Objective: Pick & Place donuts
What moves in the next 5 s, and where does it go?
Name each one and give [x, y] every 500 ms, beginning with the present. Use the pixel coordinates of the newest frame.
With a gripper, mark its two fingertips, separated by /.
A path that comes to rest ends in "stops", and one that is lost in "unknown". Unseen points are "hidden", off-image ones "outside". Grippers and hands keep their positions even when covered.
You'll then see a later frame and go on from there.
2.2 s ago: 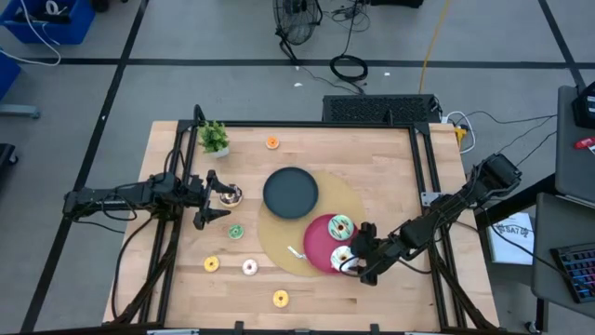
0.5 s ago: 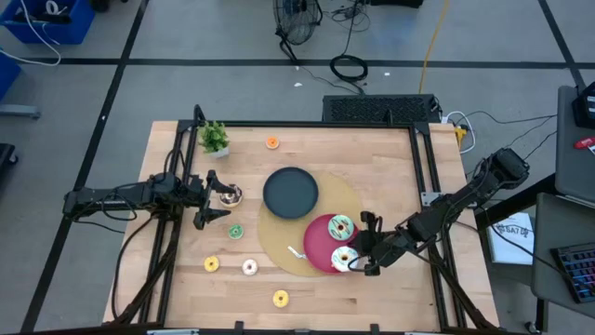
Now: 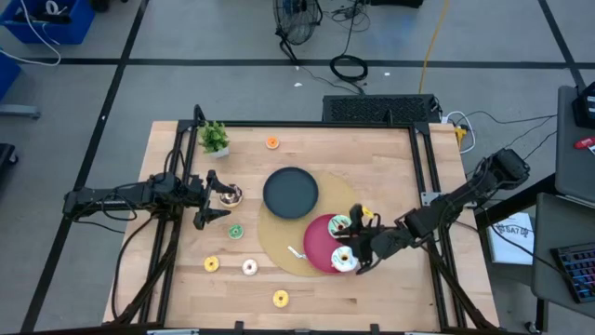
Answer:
robot's left gripper: [237, 192]/[233, 212] [237, 192]/[233, 212] [237, 192]/[233, 212] [235, 186]/[230, 206] [235, 178]/[236, 196] [227, 181]/[236, 195] [230, 189]/[237, 206] [230, 190]/[238, 206] [235, 194]/[242, 210] [225, 187]/[232, 204] [225, 189]/[232, 206]
robot's right gripper: [335, 237]/[334, 233] [319, 217]/[320, 213] [323, 186]/[324, 183] [335, 173]/[337, 171] stops

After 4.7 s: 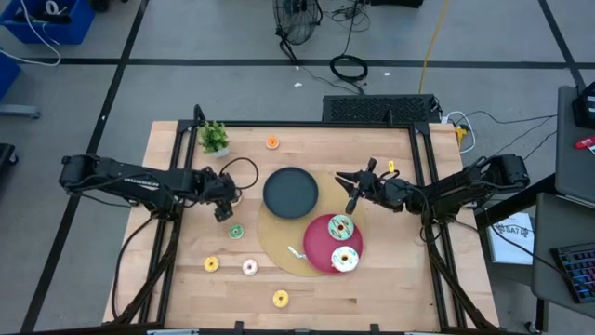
chocolate striped donut: [231, 195] hidden hidden hidden hidden hidden [285, 202] [301, 213] [313, 226] [321, 244] [322, 245]
robot's left gripper: [223, 187]/[231, 203] [226, 191]/[231, 208] [230, 194]/[233, 205] [237, 195]/[239, 201] [250, 190]/[252, 195] [269, 194]/[270, 200] [281, 201]/[280, 207] [303, 214]/[301, 220] [313, 231]/[310, 236] [320, 248]/[317, 253] [320, 244]/[317, 249]

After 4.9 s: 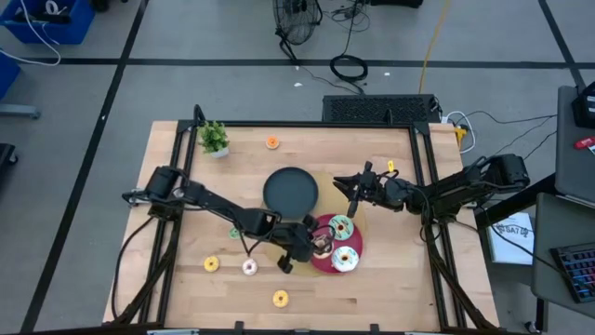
robot's left gripper: [320, 247]/[317, 252] [321, 244]/[318, 249] [324, 242]/[322, 249] [325, 242]/[317, 260] [316, 206]/[314, 228] [278, 145]/[288, 160] [271, 134]/[282, 143] [271, 138]/[281, 146] [267, 134]/[277, 141] [265, 136]/[276, 143] [265, 139]/[275, 145]

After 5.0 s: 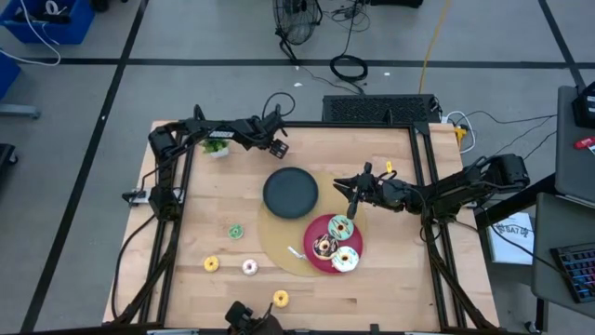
robot's left gripper: [265, 139]/[275, 145] [269, 140]/[274, 144] [283, 148]/[287, 152] [304, 176]/[305, 182] [304, 176]/[305, 182] [301, 177]/[303, 182] [299, 176]/[301, 182] [299, 178]/[301, 184] [297, 175]/[301, 186] [295, 167]/[300, 184] [264, 175]/[269, 193]

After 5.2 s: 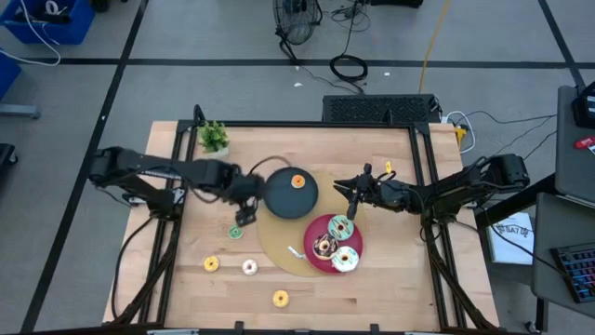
small green donut: [236, 231] hidden hidden hidden hidden hidden hidden hidden [281, 214] [290, 208] [297, 194]
robot's left gripper: [248, 191]/[253, 209] [226, 214]/[234, 230] [231, 221]/[239, 236] [231, 220]/[241, 234] [232, 225]/[241, 239] [234, 228]/[239, 238] [240, 227]/[244, 234] [256, 218]/[260, 227] [275, 213]/[277, 221] [296, 203]/[297, 212] [306, 192]/[308, 203]

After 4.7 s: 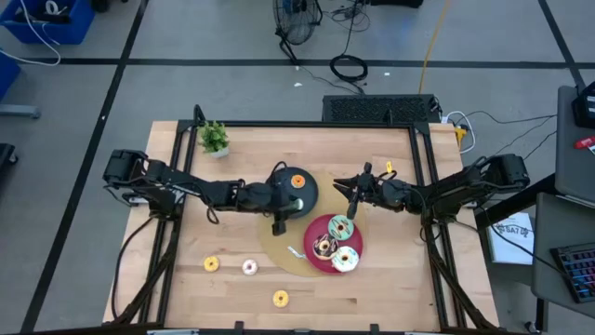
small green donut: [297, 204] [297, 188] [296, 173] [290, 160] [284, 154] [282, 157] [279, 166] [280, 172] [284, 176] hidden hidden
robot's left gripper: [302, 199]/[303, 209] [306, 182]/[309, 193] [299, 165]/[305, 175] [289, 150]/[296, 158] [284, 147]/[291, 154] [282, 153]/[289, 159] [280, 163]/[286, 170] [281, 172]/[286, 179] [284, 174]/[289, 181] stops

